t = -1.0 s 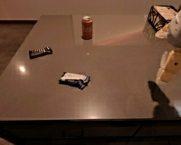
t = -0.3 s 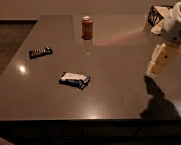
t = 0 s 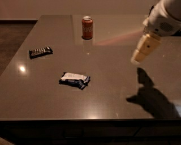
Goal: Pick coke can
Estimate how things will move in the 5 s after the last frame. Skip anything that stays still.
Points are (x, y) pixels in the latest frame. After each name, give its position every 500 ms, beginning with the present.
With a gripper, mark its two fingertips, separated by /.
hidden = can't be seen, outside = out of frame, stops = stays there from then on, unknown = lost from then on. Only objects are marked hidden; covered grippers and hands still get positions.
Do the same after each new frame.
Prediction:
red coke can: (87, 28) (87, 28) (87, 28) (87, 28) (87, 28) (87, 28) (87, 28) (87, 28) (87, 27) (86, 23) (84, 18)
robot gripper: (134, 62)/(144, 23) (111, 49)/(129, 16) (96, 38)/(116, 12) (88, 35)/(107, 14) (81, 33)/(100, 14) (79, 30)/(97, 14) (77, 29)/(95, 14) (79, 27)/(92, 16) (81, 24)/(86, 18) (80, 20)/(84, 13) (78, 15)/(83, 8)

